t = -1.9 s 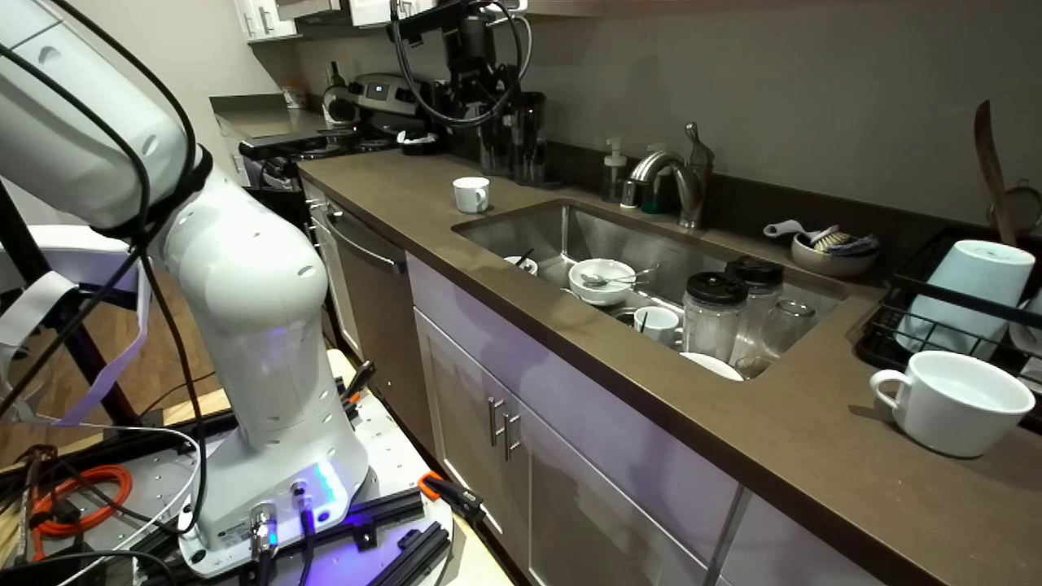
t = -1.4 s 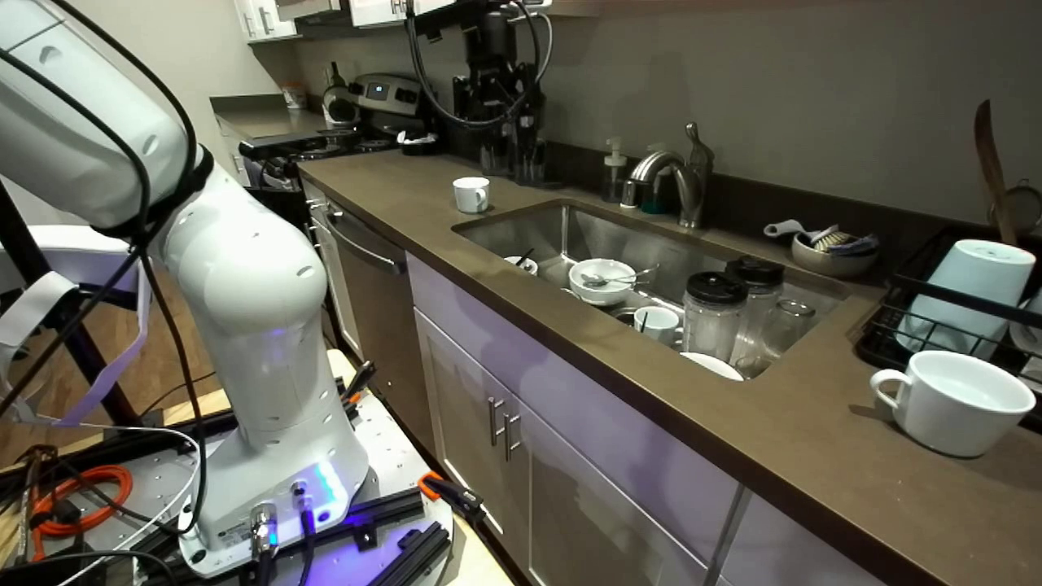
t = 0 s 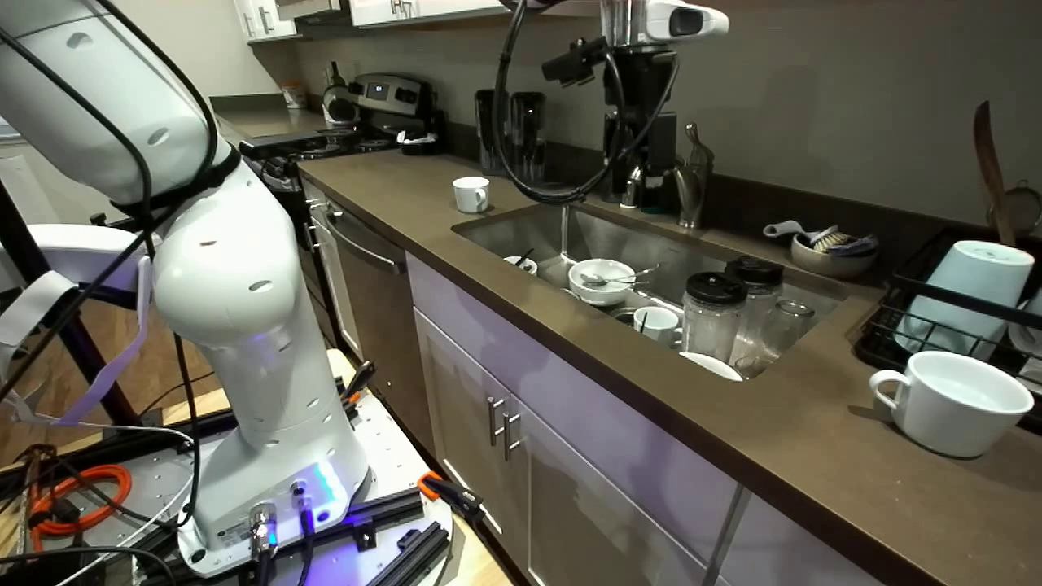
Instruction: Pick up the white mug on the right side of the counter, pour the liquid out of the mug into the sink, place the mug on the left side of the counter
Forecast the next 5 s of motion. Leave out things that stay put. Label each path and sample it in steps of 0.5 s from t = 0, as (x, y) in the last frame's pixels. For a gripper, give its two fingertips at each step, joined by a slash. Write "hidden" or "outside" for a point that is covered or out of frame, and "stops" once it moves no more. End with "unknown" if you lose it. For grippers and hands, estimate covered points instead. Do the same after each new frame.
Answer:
gripper: (648, 205)/(620, 193) (685, 246)/(665, 227) (687, 252)/(668, 233) (698, 265)/(680, 244) (764, 287)/(749, 260) (798, 324)/(793, 292) (832, 351)/(830, 315) (862, 380)/(859, 341) (872, 399)/(865, 358) (869, 400)/(862, 359) (875, 409)/(865, 368)

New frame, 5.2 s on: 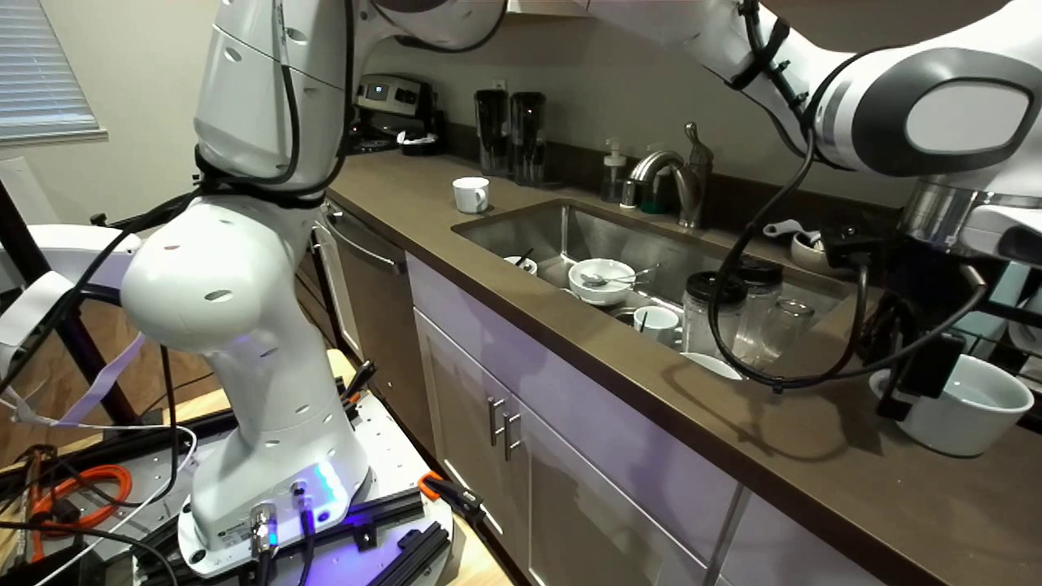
large white mug: (957, 402) (964, 407) (967, 409) (967, 409) (969, 410) (972, 412) (975, 417) (979, 422) (977, 424) (971, 415) (949, 396)
gripper: (889, 416)/(876, 374) (909, 433)/(890, 386) (895, 434)/(881, 394) (889, 432)/(878, 400) (898, 428)/(886, 395) (899, 424)/(890, 399) (897, 417)/(894, 409) (899, 418)/(896, 410) (896, 420)/(893, 411) (891, 412)/(888, 404) (867, 391)/(865, 383)

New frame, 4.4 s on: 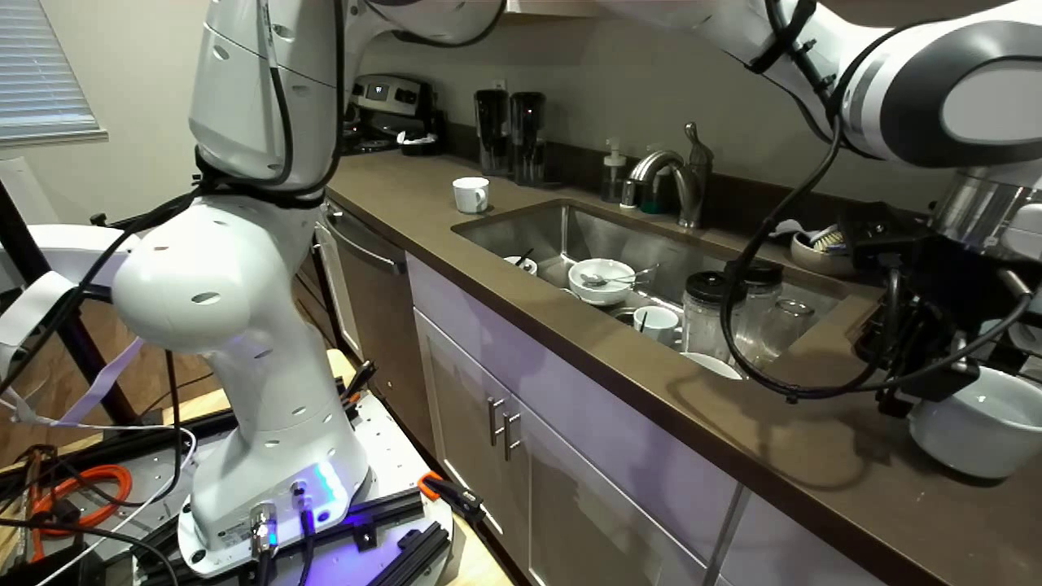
large white mug: (974, 420) (959, 398) (910, 387) (864, 374) (830, 355) (805, 337) (779, 320) (763, 310) (757, 313) (739, 307) (711, 276)
gripper: (892, 416)/(889, 407) (875, 395)/(873, 386) (830, 386)/(828, 377) (787, 378)/(785, 370) (761, 360)/(759, 353) (742, 344)/(740, 337) (721, 331)/(717, 325) (710, 320)/(705, 314) (707, 326)/(702, 320) (696, 327)/(690, 321) (685, 295)/(676, 291)

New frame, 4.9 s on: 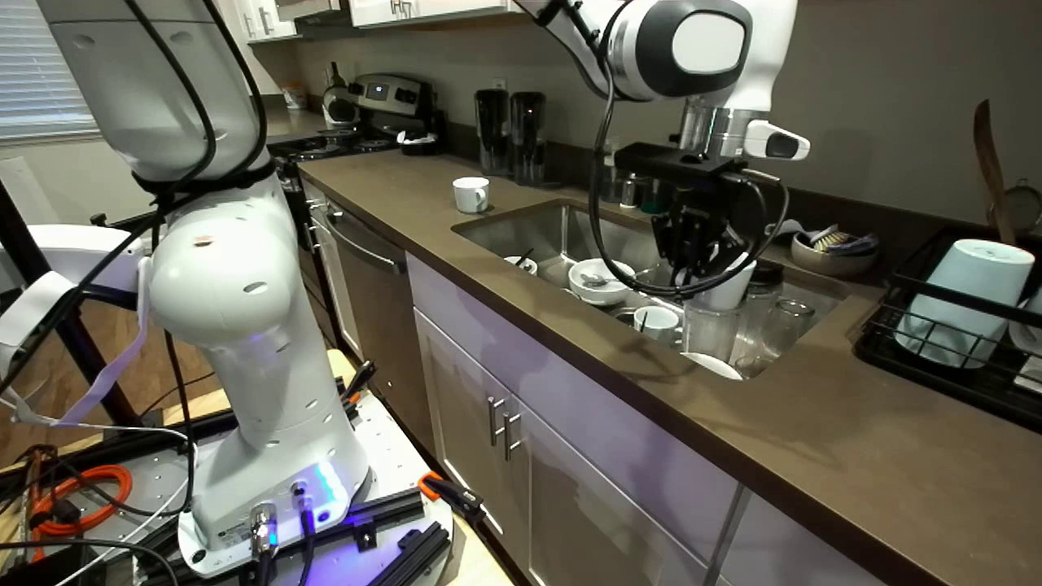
large white mug: (716, 278) (680, 264) (662, 256) (654, 253) (646, 249) (634, 245) (633, 243) (650, 234) (663, 230) stops
gripper: (686, 300)/(678, 296) (666, 277)/(656, 274) (653, 282)/(643, 279) (649, 286)/(638, 283) (648, 267)/(638, 267) (651, 251)/(640, 254) (652, 237)/(644, 242) (672, 220)/(665, 226) (685, 216)/(679, 224) stops

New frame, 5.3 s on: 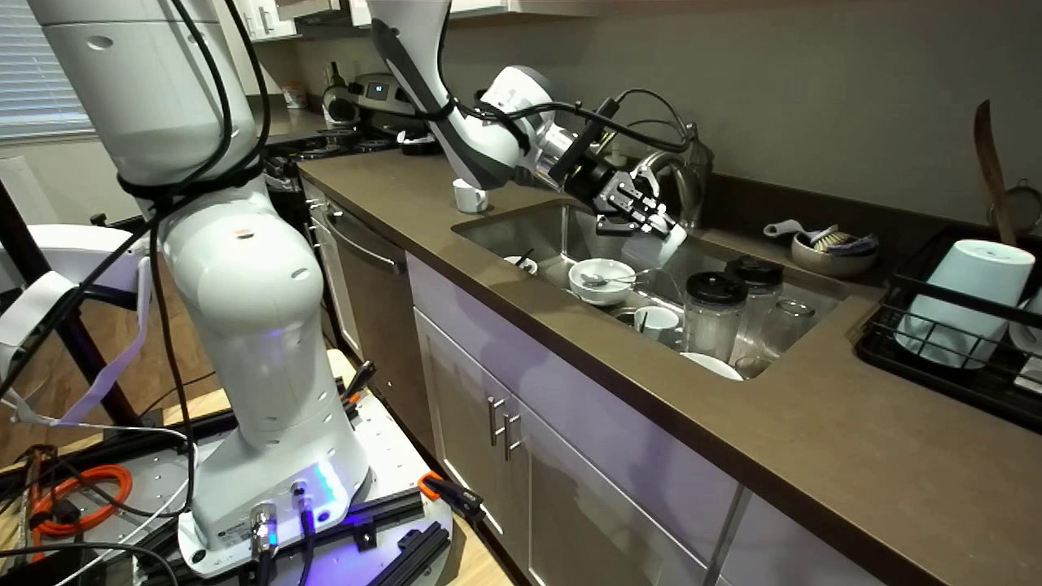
large white mug: (653, 241) (635, 226) (638, 220) (638, 220) (638, 220) (617, 223) (593, 226) (567, 229) (544, 220) (532, 208) (521, 197)
gripper: (675, 226)/(670, 234) (651, 201)/(647, 208) (651, 190)/(648, 197) (652, 185)/(649, 192) (652, 185)/(650, 192) (642, 215)/(639, 222) (623, 220)/(619, 227) (594, 217)/(590, 223) (561, 212)/(557, 218) (546, 201)/(541, 206) (545, 199)/(539, 203)

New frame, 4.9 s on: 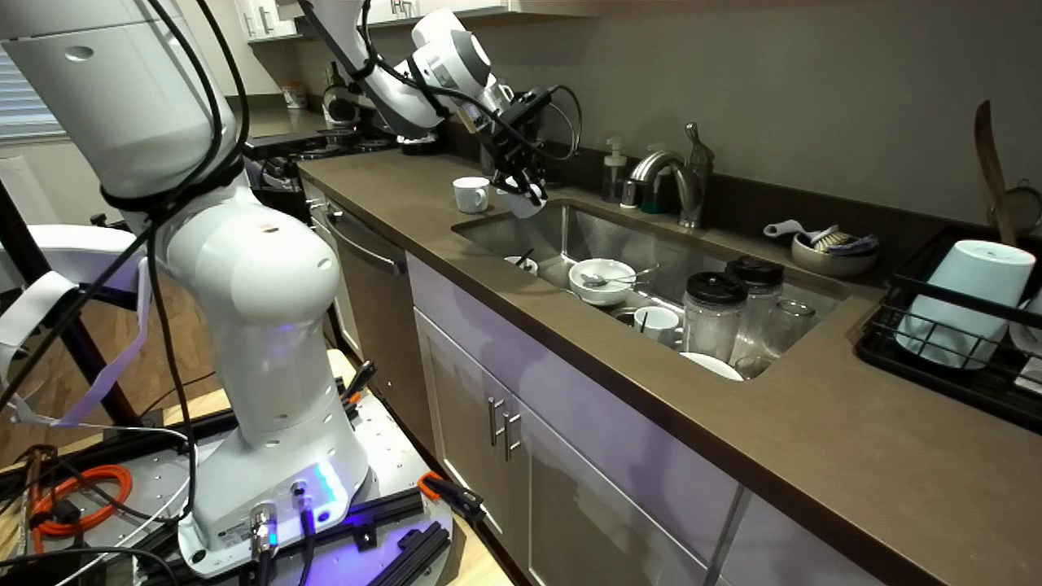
large white mug: (521, 197) (534, 199) (539, 198) (531, 196) (521, 193) (510, 191) (493, 189) (476, 188) (479, 194) stops
gripper: (545, 199)/(539, 203) (554, 204)/(548, 208) (574, 203)/(568, 208) (545, 199)/(540, 203) (538, 184)/(534, 187) (538, 192)/(535, 195) (514, 192)/(511, 195) (502, 191)/(499, 194) (504, 198)/(501, 200) stops

